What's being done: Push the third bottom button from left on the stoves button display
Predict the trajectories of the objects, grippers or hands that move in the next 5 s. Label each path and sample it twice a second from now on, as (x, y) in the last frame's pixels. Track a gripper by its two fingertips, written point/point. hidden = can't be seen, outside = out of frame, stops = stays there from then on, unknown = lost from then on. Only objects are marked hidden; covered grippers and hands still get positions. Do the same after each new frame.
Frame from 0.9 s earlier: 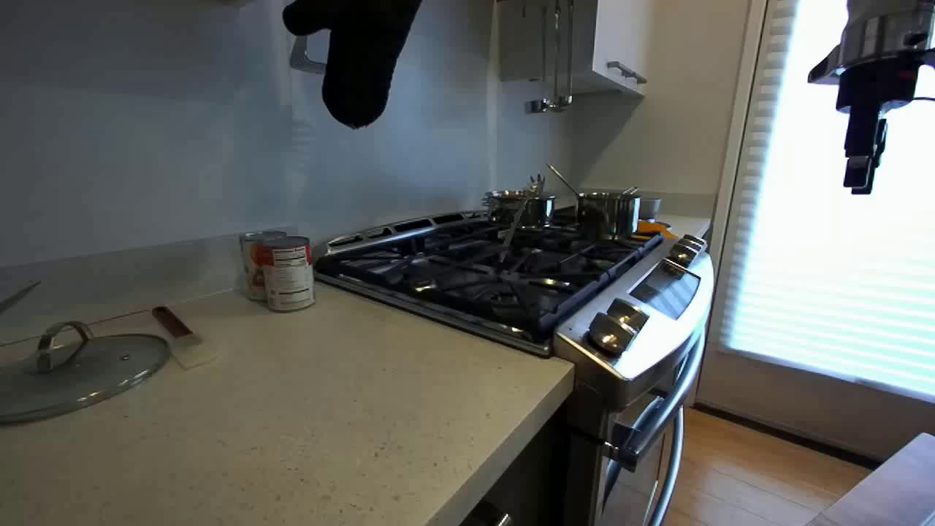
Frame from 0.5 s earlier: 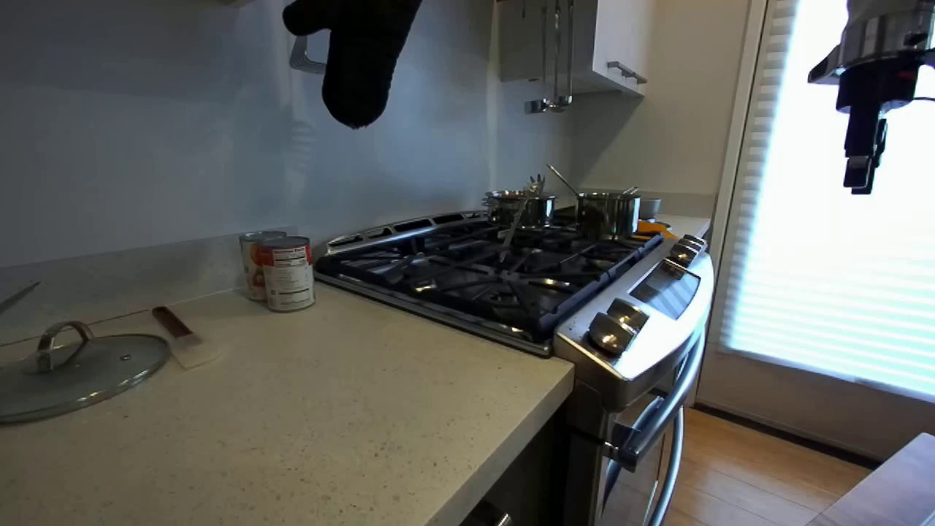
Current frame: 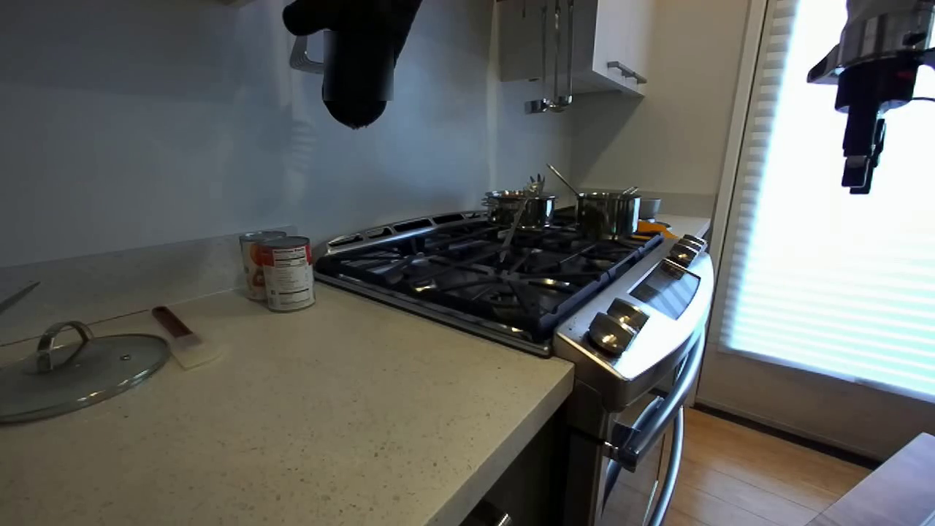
gripper: (859, 195)/(853, 189) (806, 191)/(776, 178) (766, 206)/(712, 198) (771, 246)/(705, 240) (780, 256)/(712, 247) (749, 261)/(698, 253) (708, 270)/(693, 267) (682, 275)/(681, 275) (682, 287)/(682, 286) (683, 286)/(682, 286) (686, 299)/(685, 299)

